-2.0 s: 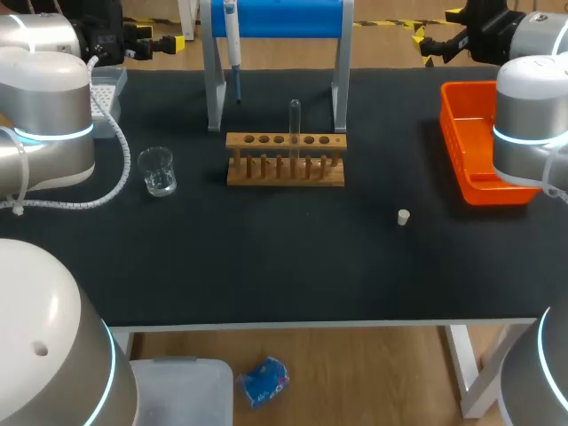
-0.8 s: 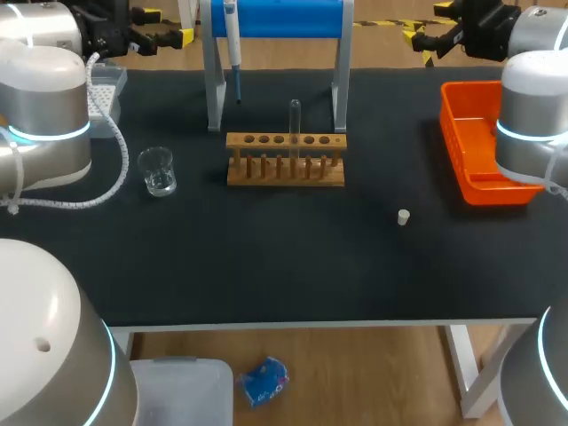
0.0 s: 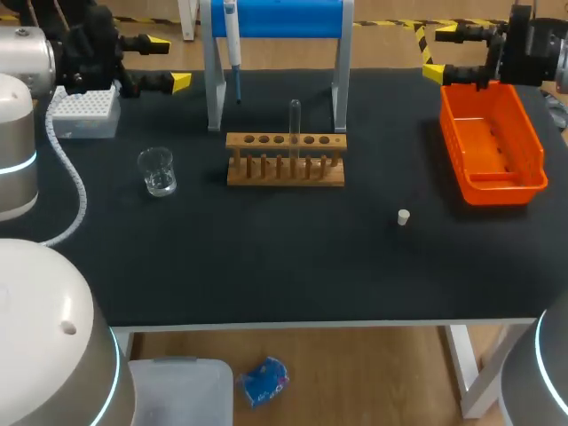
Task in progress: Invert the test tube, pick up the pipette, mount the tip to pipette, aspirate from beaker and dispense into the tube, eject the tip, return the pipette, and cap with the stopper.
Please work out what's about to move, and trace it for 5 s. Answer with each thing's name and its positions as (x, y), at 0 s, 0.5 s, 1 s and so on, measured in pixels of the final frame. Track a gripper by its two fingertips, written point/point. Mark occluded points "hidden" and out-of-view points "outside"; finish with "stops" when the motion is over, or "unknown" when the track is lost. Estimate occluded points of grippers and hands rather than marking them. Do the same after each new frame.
robot's left gripper: (171, 48)/(189, 75) (201, 76)/(214, 105) (221, 86)/(234, 115) (231, 89)/(243, 119) (241, 90)/(253, 120) stops
robot's right gripper: (420, 68)/(430, 37) (400, 94)/(404, 64) (376, 118)/(372, 87) (366, 129)/(361, 98) (339, 144)/(334, 112) (312, 146)/(307, 114) (289, 138)/(284, 107) (283, 134)/(279, 115) (281, 130)/(279, 119) (280, 129)/(278, 122) (280, 125)/(278, 118)

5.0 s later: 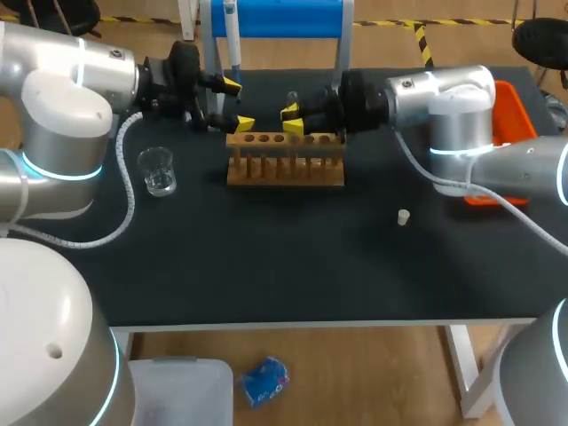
clear glass test tube: (293, 130) (294, 125) (295, 118) (300, 110) (307, 105) (309, 104) (314, 104) (315, 106) (312, 105) (308, 108) (299, 110)
robot's left gripper: (241, 91)/(253, 120) (241, 91)/(253, 120) (241, 91)/(253, 120) (241, 91)/(253, 120) (246, 75)/(254, 117) (244, 75)/(253, 120) (251, 76)/(253, 126) (261, 82)/(259, 127) (258, 90)/(255, 129) (268, 101)/(264, 139) (294, 107)/(289, 144)
robot's right gripper: (280, 125)/(278, 118) (281, 118)/(279, 110) (284, 110)/(282, 103) (287, 99)/(285, 91) (296, 92)/(294, 88) (297, 86)/(294, 83) (300, 78)/(297, 81) (299, 76)/(296, 82) (297, 77)/(294, 84) (292, 79)/(290, 88) (282, 84)/(281, 93)

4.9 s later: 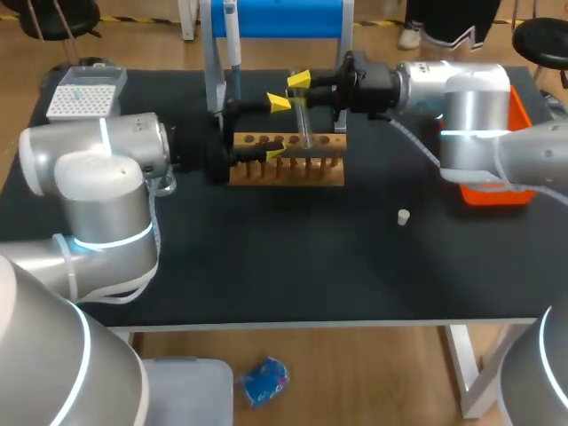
clear glass test tube: (301, 110) (293, 107) (288, 106) (285, 103) (274, 97) (271, 105) (278, 102) (288, 106) (292, 103) (299, 98) (300, 96)
robot's left gripper: (290, 109)/(285, 145) (302, 112)/(298, 142) (306, 118)/(303, 139) (303, 125)/(302, 133) (290, 108)/(290, 118) (281, 99)/(283, 110) (285, 94)/(288, 105) (300, 82)/(304, 92) (306, 76)/(310, 85) (311, 67)/(314, 74) (309, 66)/(313, 73)
robot's right gripper: (284, 84)/(283, 92) (275, 85)/(275, 94) (271, 86)/(270, 94) (269, 84)/(269, 93) (281, 73)/(277, 101) (307, 70)/(303, 84) (309, 82)/(307, 81) (336, 120)/(336, 100) (337, 125)/(339, 96) (349, 142)/(345, 109) (346, 154)/(340, 122)

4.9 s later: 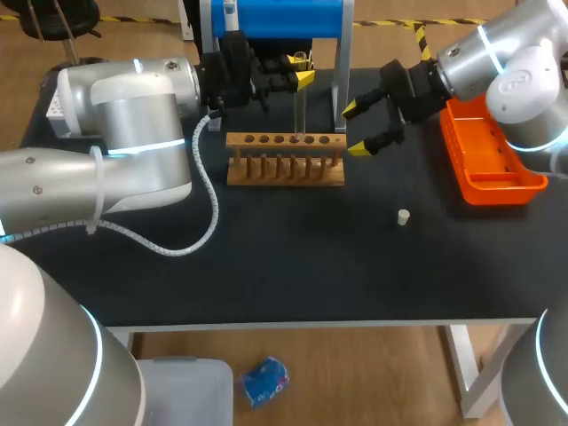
clear glass test tube: (300, 96) (298, 97) (296, 99) (295, 101) (294, 105) (294, 111) (293, 117) (293, 122) (292, 124) (294, 128) (295, 131)
robot's left gripper: (310, 65)/(314, 72) (307, 68)/(311, 75) (305, 68)/(309, 75) (304, 70)/(308, 77) (301, 76)/(305, 82) (301, 83)/(304, 89) (300, 90)/(304, 96) (300, 96)/(303, 101) (300, 98)/(303, 103) (286, 90)/(297, 106) (254, 81)/(274, 104)

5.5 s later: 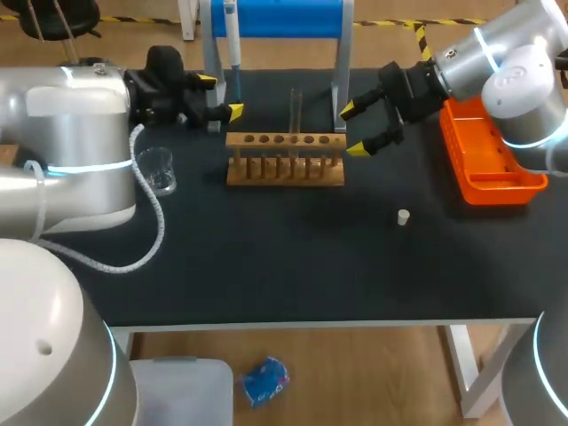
robot's left gripper: (217, 84)/(241, 106) (186, 72)/(213, 91) (112, 79)/(144, 95) (83, 89)/(117, 105) (82, 88)/(117, 103) (64, 94)/(98, 106) (58, 90)/(92, 101) (60, 84)/(91, 94) (68, 86)/(84, 91) stops
robot's right gripper: (346, 153)/(339, 121) (353, 160)/(343, 129) (367, 189)/(356, 153) (371, 209)/(357, 170) stops

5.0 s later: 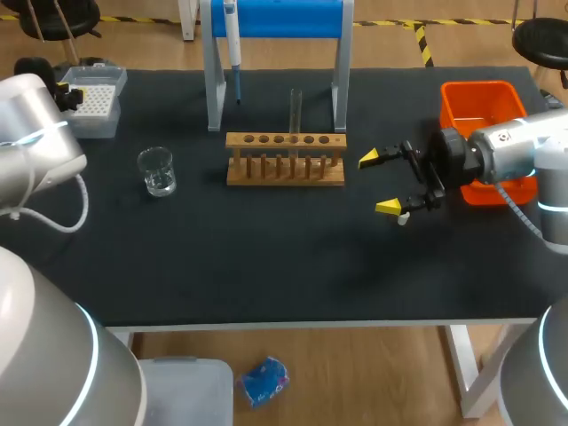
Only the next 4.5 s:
blue pipette tip: (77, 101) (77, 101) (77, 101) (77, 97) (76, 94) (83, 89) (119, 83) (155, 76) (188, 105) (221, 134)
robot's left gripper: (69, 87)/(83, 90) (73, 88)/(81, 90) (76, 90)/(79, 91) (77, 90)/(80, 91) (76, 85)/(79, 86) (74, 73)/(77, 74) (91, 57)/(94, 58) (153, 59)/(155, 61) (210, 105)/(212, 108) (224, 117)/(226, 119)

